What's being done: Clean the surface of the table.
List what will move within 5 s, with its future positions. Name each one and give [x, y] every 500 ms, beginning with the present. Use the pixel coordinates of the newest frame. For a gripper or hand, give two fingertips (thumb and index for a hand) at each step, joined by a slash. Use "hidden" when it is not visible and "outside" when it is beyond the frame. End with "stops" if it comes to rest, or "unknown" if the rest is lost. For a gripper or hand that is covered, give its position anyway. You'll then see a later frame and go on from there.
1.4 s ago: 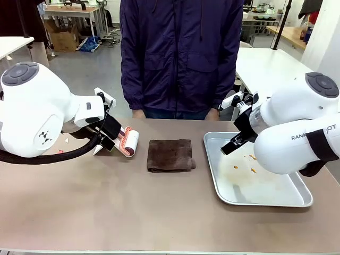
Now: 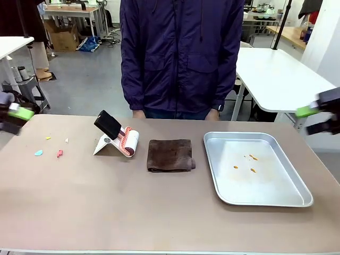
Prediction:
robot's left gripper: [35, 120]/[25, 132] outside outside outside outside/[0, 125] [55, 99]/[50, 113] [86, 116]/[69, 124] [95, 120]/[79, 130] [95, 120]/[78, 130] [106, 108]/[90, 121] [108, 111]/[92, 123]
robot's right gripper: [303, 132]/[294, 116] outside outside outside [328, 133]/[334, 109] [266, 126]/[258, 107] [209, 143]/[191, 126] [191, 160]/[171, 147] [191, 160]/[171, 147] [200, 154]/[178, 147] [196, 146]/[173, 141]

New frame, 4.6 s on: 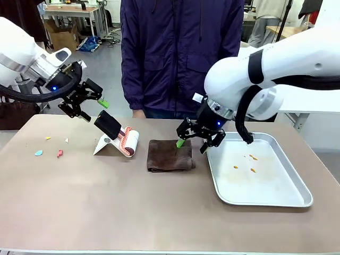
lint roller with black handle: [118, 133] [118, 133] [118, 133] [118, 133] [118, 133] [118, 133] [118, 133] [118, 133] [118, 133] [118, 122] [104, 111]
brown cloth: [171, 156] [171, 156] [171, 156] [171, 156] [171, 156] [171, 156] [171, 156] [171, 156] [172, 156] [171, 153] [174, 148]
hand on the left: [144, 123]/[140, 130] [145, 123]/[141, 130] [145, 123]/[141, 130] [145, 123]/[141, 130] [144, 122]/[140, 129] [144, 122]/[140, 129] [145, 122]/[141, 128] [146, 121]/[142, 128] [148, 121]/[144, 127] [150, 120]/[146, 127] [153, 119]/[148, 126]
robot's left gripper: [108, 108]/[92, 121] [108, 112]/[93, 124] [114, 115]/[98, 127] [112, 117]/[96, 129] [111, 118]/[95, 129] [109, 122]/[101, 127] [105, 124]/[104, 125] [107, 122]/[103, 124] [107, 122]/[103, 124] [107, 113]/[104, 116] [95, 99]/[93, 104]
robot's right gripper: [200, 152]/[178, 145] [195, 146]/[172, 141] [195, 155]/[172, 153] [194, 152]/[171, 151] [193, 151]/[171, 150] [190, 152]/[173, 151] [184, 153]/[178, 153] [181, 152]/[178, 152] [181, 152]/[179, 152] [179, 147]/[177, 147] [174, 137]/[173, 135]

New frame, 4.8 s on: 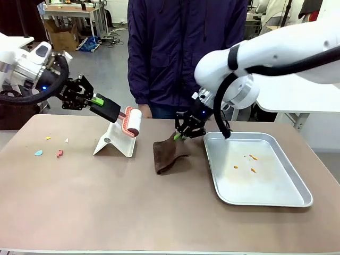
lint roller with black handle: [117, 115] [85, 105] [56, 101] [33, 105] [10, 109] [1, 111] [1, 111] [1, 111] [1, 111] [1, 111] [1, 119]
brown cloth: [171, 152] [179, 141] [202, 133] [249, 131] [295, 128] [313, 127] stops
hand on the left: [151, 120]/[147, 126] [154, 119]/[150, 126] [154, 119]/[150, 126] [150, 119]/[146, 126] [146, 119]/[141, 126] [144, 119]/[139, 126] [144, 120]/[139, 127] [144, 120]/[139, 127] [102, 75]/[92, 73] [90, 107]/[69, 112] [91, 108]/[70, 113]
robot's left gripper: [103, 105]/[100, 109] [66, 91]/[67, 98] [23, 90]/[25, 97] outside outside outside outside outside outside outside outside
robot's right gripper: [177, 141]/[175, 139] [176, 132]/[175, 130] [199, 110]/[199, 107] [270, 104]/[271, 101] [321, 113]/[322, 111] stops

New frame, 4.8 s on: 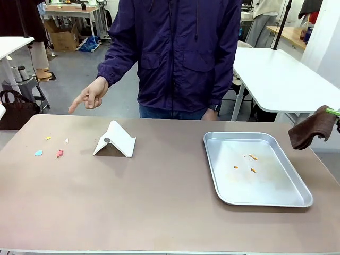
lint roller with black handle: [1, 111] [2, 132] [4, 134] [6, 135] [11, 137] [14, 138] [17, 139] [22, 139] [30, 137] [41, 133] [52, 129]
blue paper scrap: [39, 153] [39, 153] [39, 153] [39, 153] [39, 153] [39, 153] [39, 153] [40, 153] [49, 147] [65, 138] hidden
hand on the left: [90, 107]/[69, 112] [92, 108]/[71, 114] [92, 110]/[72, 116] [92, 110]/[72, 116] [92, 109]/[72, 115] [91, 109]/[72, 116] [93, 109]/[75, 115] [105, 109]/[94, 111] [116, 116]/[109, 119] [125, 127]/[121, 133] [129, 126]/[124, 132]
hand on the right: [202, 123]/[206, 131] [201, 122]/[205, 130] [200, 122]/[204, 129] [199, 121]/[203, 129] [198, 121]/[202, 129] [197, 121]/[200, 129] [195, 121]/[199, 129] [192, 121]/[195, 128] [192, 121]/[196, 129] [195, 123]/[199, 130] [196, 121]/[200, 129]
robot's left gripper: outside outside outside outside outside outside outside outside [6, 135]/[4, 139] [22, 131]/[19, 135] [32, 124]/[31, 129]

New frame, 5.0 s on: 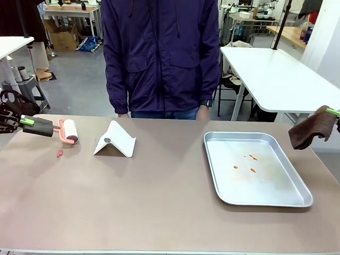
lint roller with black handle: [52, 129] [29, 113] [22, 136] [18, 154] [29, 151] [36, 145] [31, 119] [22, 101] [6, 115] [6, 120] [6, 120]
blue paper scrap: hidden [57, 124] [45, 149] [38, 168] hidden hidden hidden [30, 106] [1, 120] [1, 125] [1, 125]
white paper scrap: hidden hidden hidden hidden hidden hidden hidden [47, 106] [20, 120] [20, 124] [20, 124]
hand on the left: [129, 126]/[124, 132] [133, 123]/[129, 130] [142, 123]/[137, 130] [148, 123]/[143, 130] stops
hand on the right: [196, 121]/[200, 129] [196, 121]/[200, 129] [203, 122]/[207, 129] [208, 123]/[212, 130] [210, 122]/[213, 130] [211, 121]/[214, 129] [210, 122]/[213, 129] stops
robot's left gripper: [32, 124]/[31, 129] outside outside outside [2, 146]/outside [19, 145]/[17, 150] [30, 137]/[28, 142] outside outside outside outside

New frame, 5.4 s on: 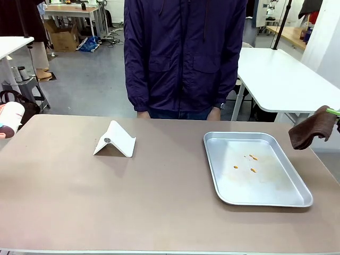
brown cloth: [312, 127] [305, 130] [289, 137] [281, 146] [273, 153] [261, 159] [248, 165] [237, 166] [242, 162] [258, 158] [267, 157]
robot's right gripper: [324, 114]/[325, 111] [320, 115]/[321, 112] [289, 124]/[288, 122] [282, 134]/[281, 133] [272, 142]/[270, 141] [252, 152]/[250, 151] [238, 162]/[236, 160] [225, 162]/[224, 161] [237, 159]/[236, 158] [255, 156]/[254, 155] [264, 154]/[263, 152]

